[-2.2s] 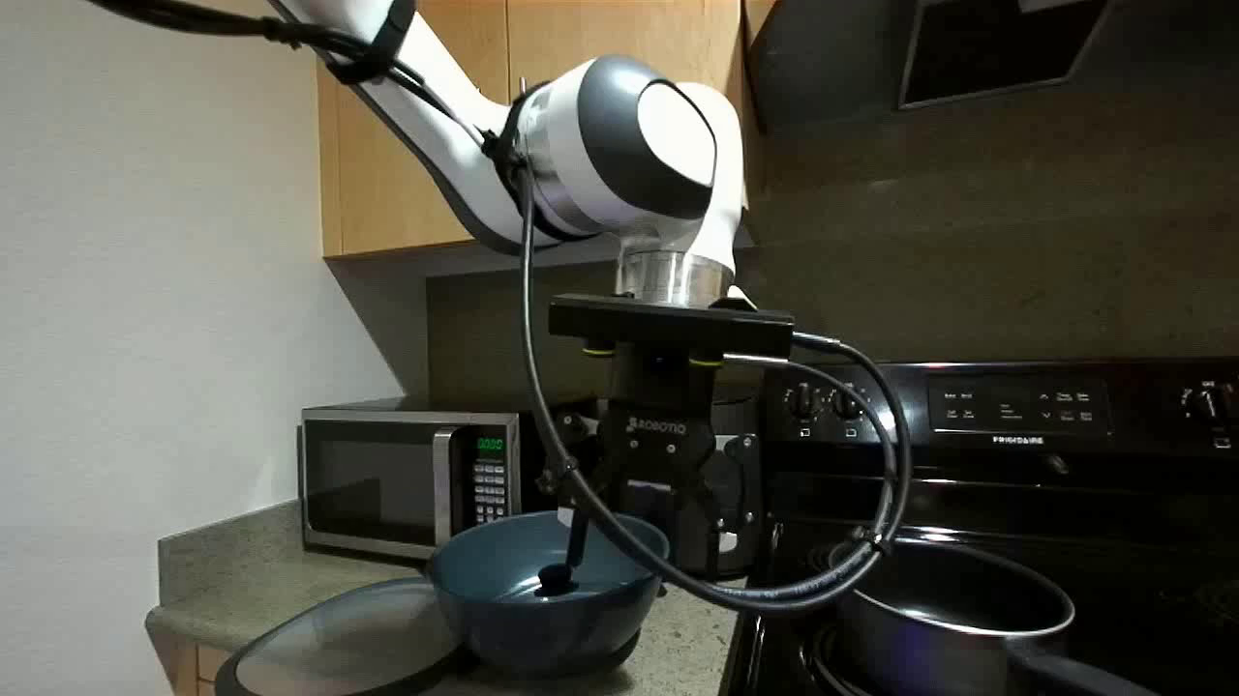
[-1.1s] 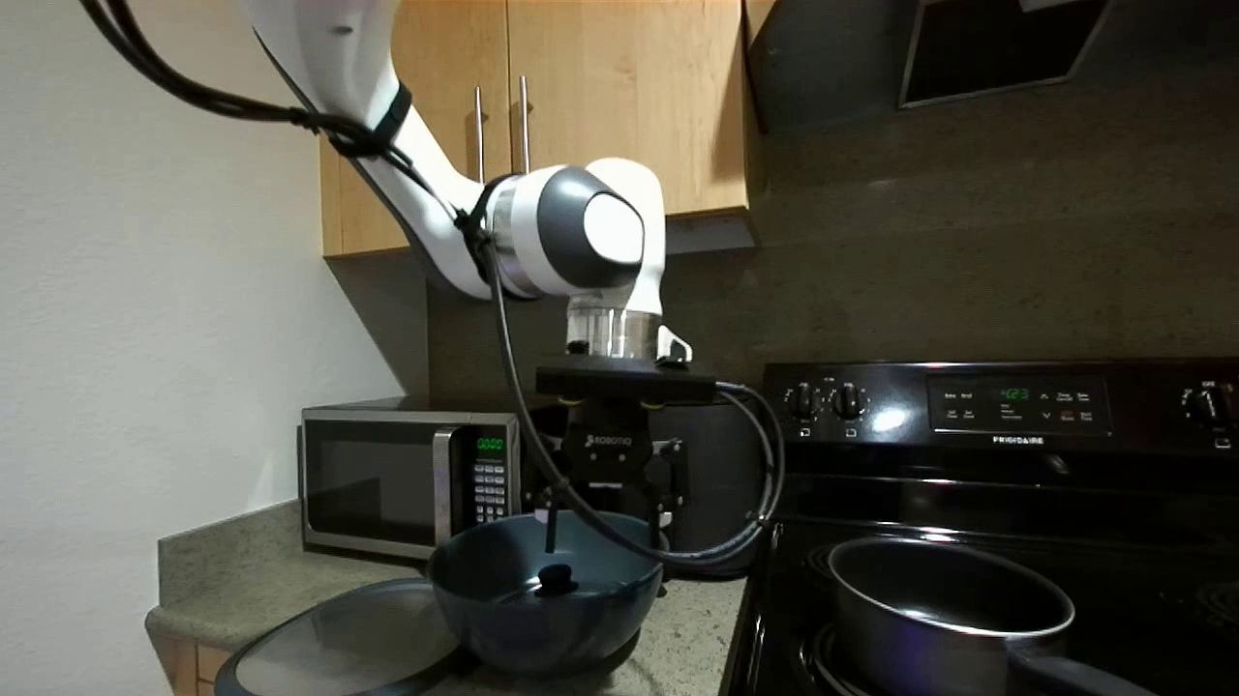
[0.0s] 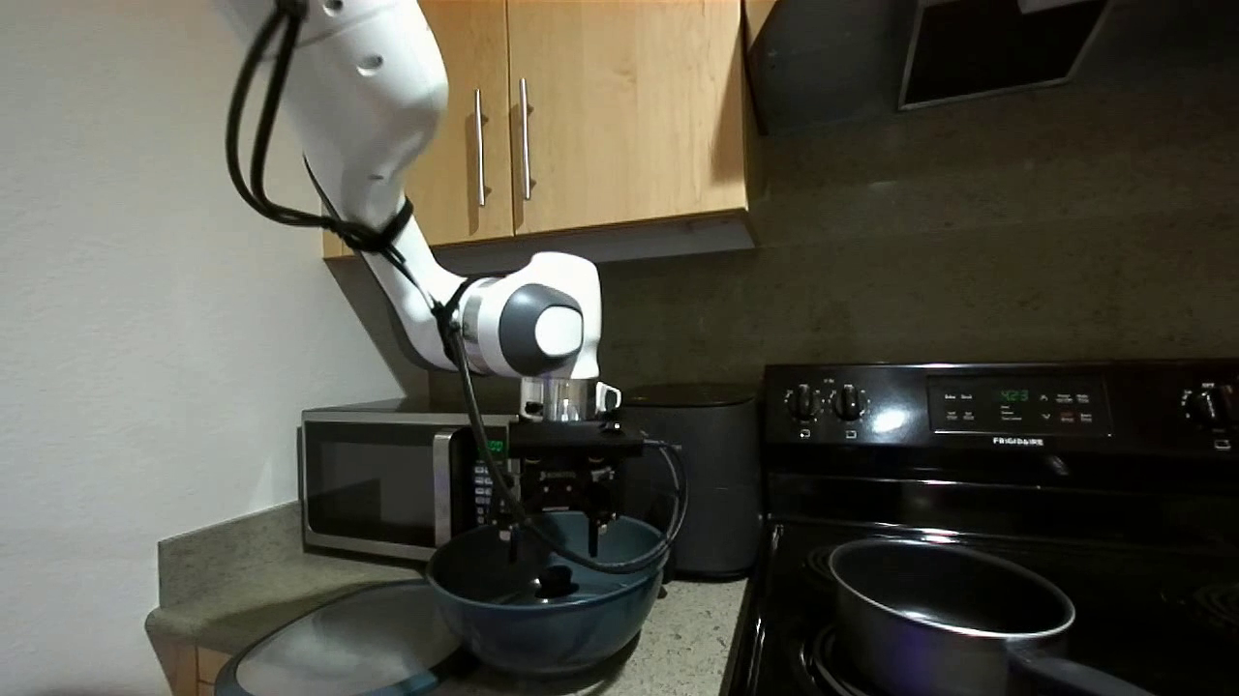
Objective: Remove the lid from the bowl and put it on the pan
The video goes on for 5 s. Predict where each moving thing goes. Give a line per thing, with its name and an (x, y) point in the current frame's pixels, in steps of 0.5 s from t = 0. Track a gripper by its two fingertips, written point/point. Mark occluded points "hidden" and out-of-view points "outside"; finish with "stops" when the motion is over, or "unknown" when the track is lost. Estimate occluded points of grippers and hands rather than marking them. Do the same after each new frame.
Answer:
gripper: (591, 553)/(517, 558) (588, 569)/(518, 573) (596, 584)/(527, 587) (596, 584)/(529, 587) (560, 580)/(508, 584) (569, 578)/(508, 585) (578, 586)/(510, 590) (581, 588)/(512, 591) (575, 588)/(528, 590) (561, 582)/(538, 583) (548, 540)/(547, 540)

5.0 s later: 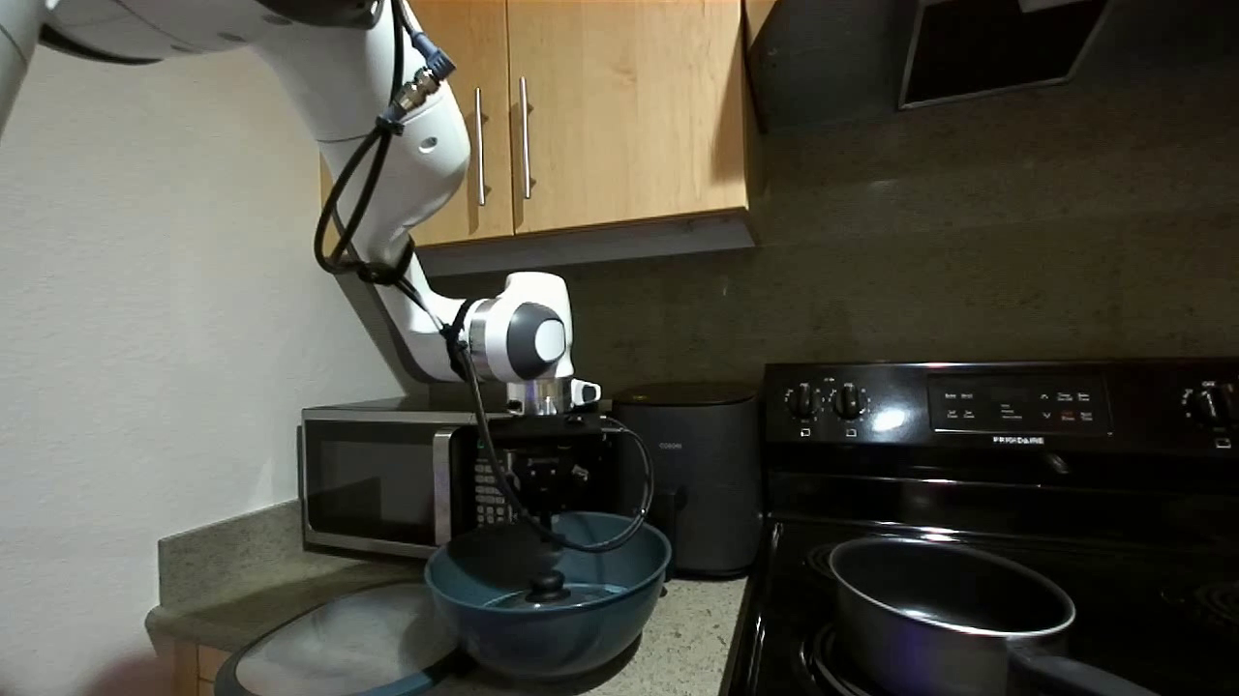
gripper: (548, 540)/(547, 540) (552, 540)/(530, 541) (547, 546)/(490, 542) (555, 539)/(487, 535) (577, 563)/(507, 553) (580, 584)/(510, 572) (578, 584)/(507, 574) (579, 580)/(509, 571) (584, 597)/(518, 587) (570, 592)/(535, 587) (569, 588)/(535, 583)

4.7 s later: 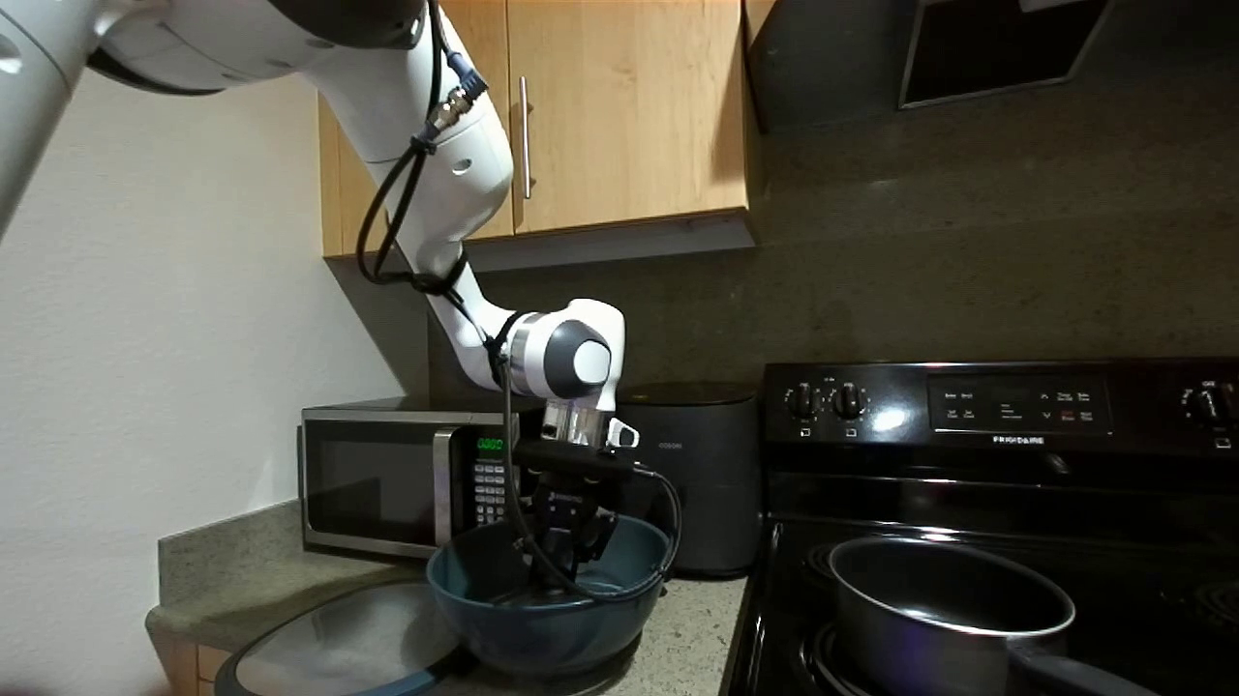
glass lid with black knob: (556, 599) (543, 585) (503, 510) (518, 491) (598, 466) (617, 468) (665, 459) (746, 450) (823, 454) (887, 494) (929, 526)
gripper: (570, 591)/(536, 586) (564, 579)/(531, 574) (524, 484)/(492, 483) (532, 468)/(499, 469) (607, 441)/(576, 443) (616, 445)/(585, 446) (677, 434)/(646, 431) (816, 422)/(780, 412) (811, 431)/(778, 419) (885, 483)/(852, 462) (944, 508)/(909, 483)

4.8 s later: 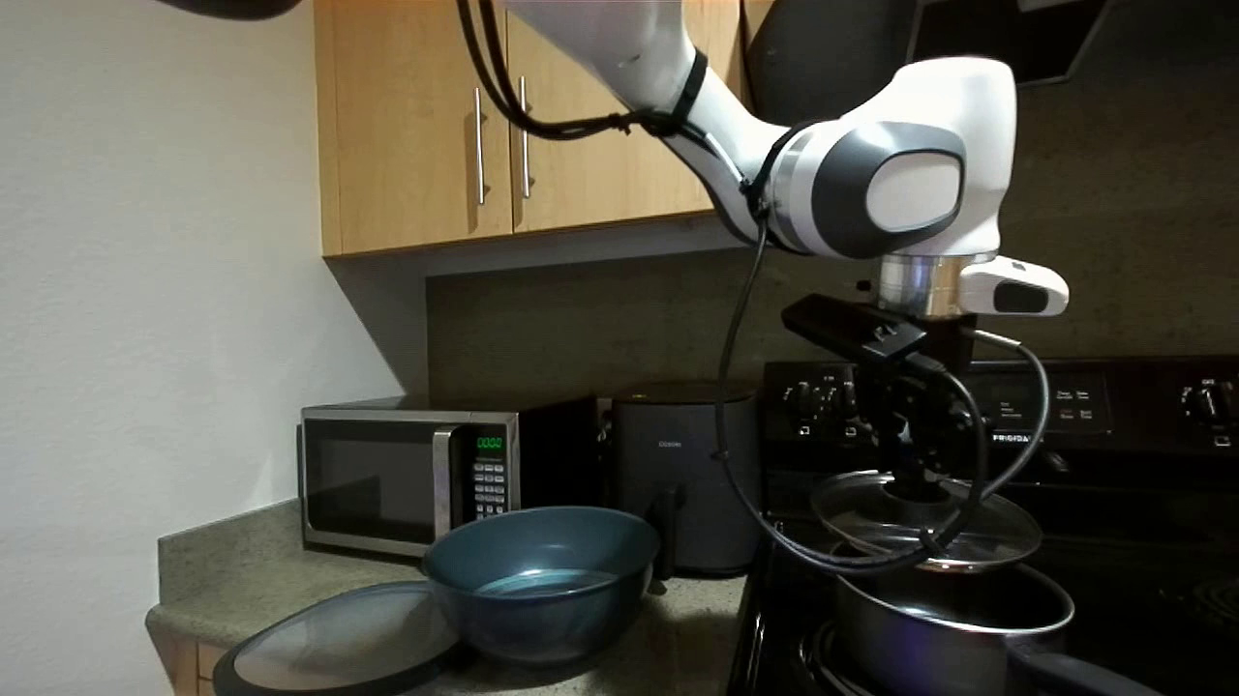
glass lid with black knob: (925, 518) (934, 537) (944, 556) (928, 552) (931, 554) (943, 561) (956, 569) (961, 546) (958, 499) (961, 487) (959, 539)
dark saucepan with handle: (960, 621) (959, 620) (958, 619) (956, 619) (956, 619) (968, 623) (981, 629) (989, 633) stops
gripper: (922, 499)/(889, 475) (968, 527)/(933, 501) (947, 542)/(914, 516) (926, 533)/(894, 511) (928, 534)/(898, 514) (929, 533)/(897, 514) (956, 547)/(921, 527) (958, 537)/(924, 516) (949, 472)/(915, 453) (956, 455)/(916, 438) (952, 506)/(911, 483)

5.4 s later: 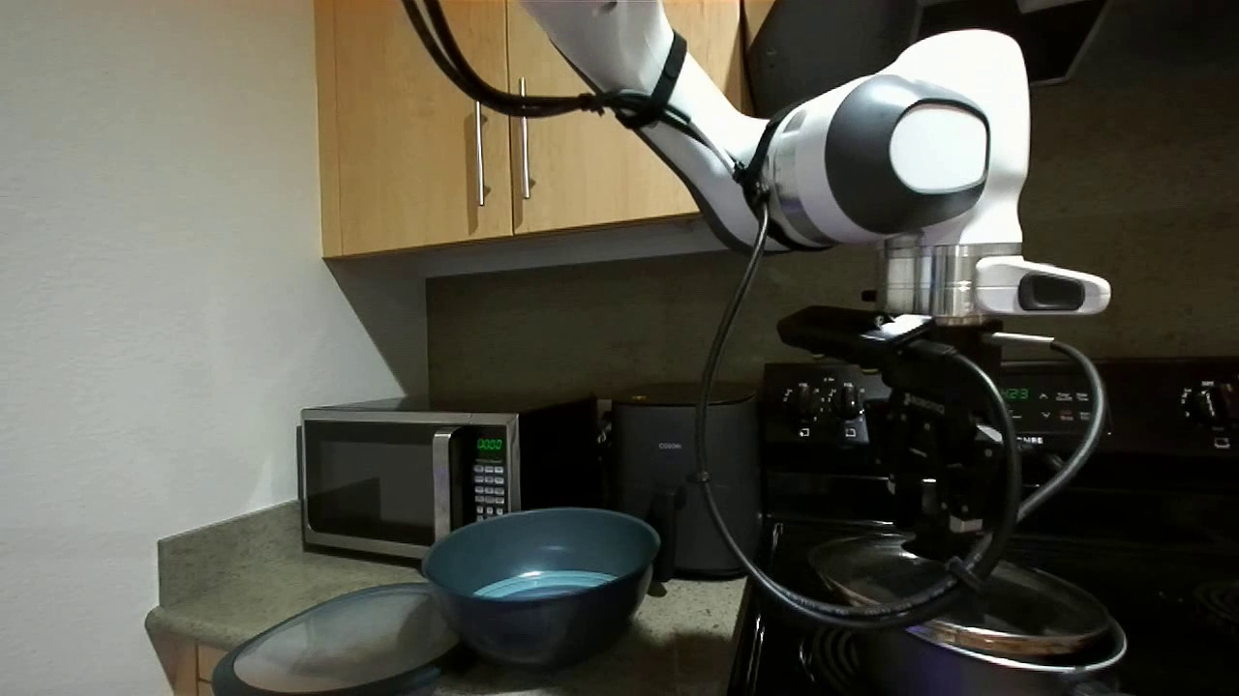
glass lid with black knob: (960, 592) (961, 595) (964, 572) (984, 588) (979, 587) (972, 586) (953, 583) (934, 580) (918, 578) stops
dark saucepan with handle: (991, 634) (990, 634) (993, 634) (990, 633) (982, 629) (975, 624) (961, 622) (947, 620) (935, 618) stops
gripper: (953, 557)/(913, 530) (967, 574)/(928, 547) (949, 536)/(916, 510) (994, 564)/(957, 536) (1014, 574)/(976, 544) (959, 560)/(926, 535) (927, 554)/(894, 531) (911, 554)/(867, 525) (926, 556)/(857, 514) (912, 563)/(870, 536) (896, 554)/(888, 550)

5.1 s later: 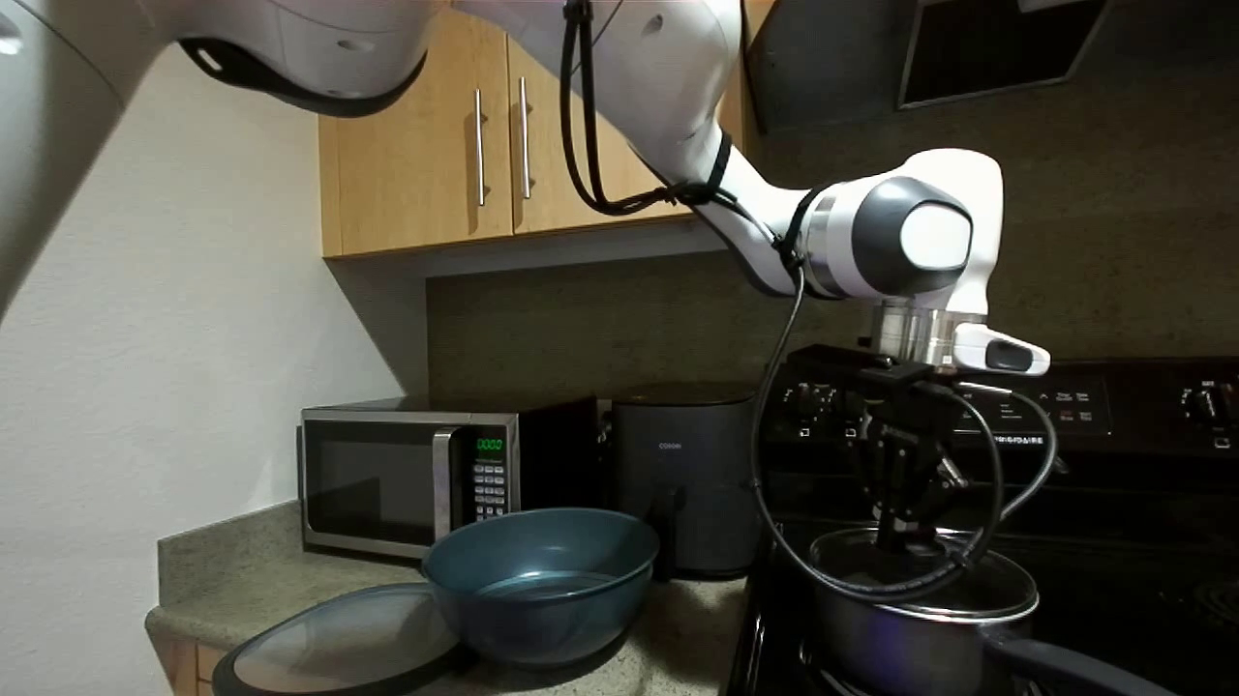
glass lid with black knob: (923, 572) (923, 572) (926, 570) (929, 567) (933, 565) (935, 565) (936, 565) (936, 565) (937, 565) (941, 567) (949, 568)
gripper: (893, 552)/(892, 552) (930, 565)/(894, 545) (953, 572)/(890, 539) (978, 561)/(898, 521) (982, 552)/(901, 514) (974, 546)/(907, 514) (957, 537)/(906, 511) (970, 538)/(894, 501) (969, 548)/(892, 510) (952, 550)/(899, 522) (921, 544)/(907, 537)

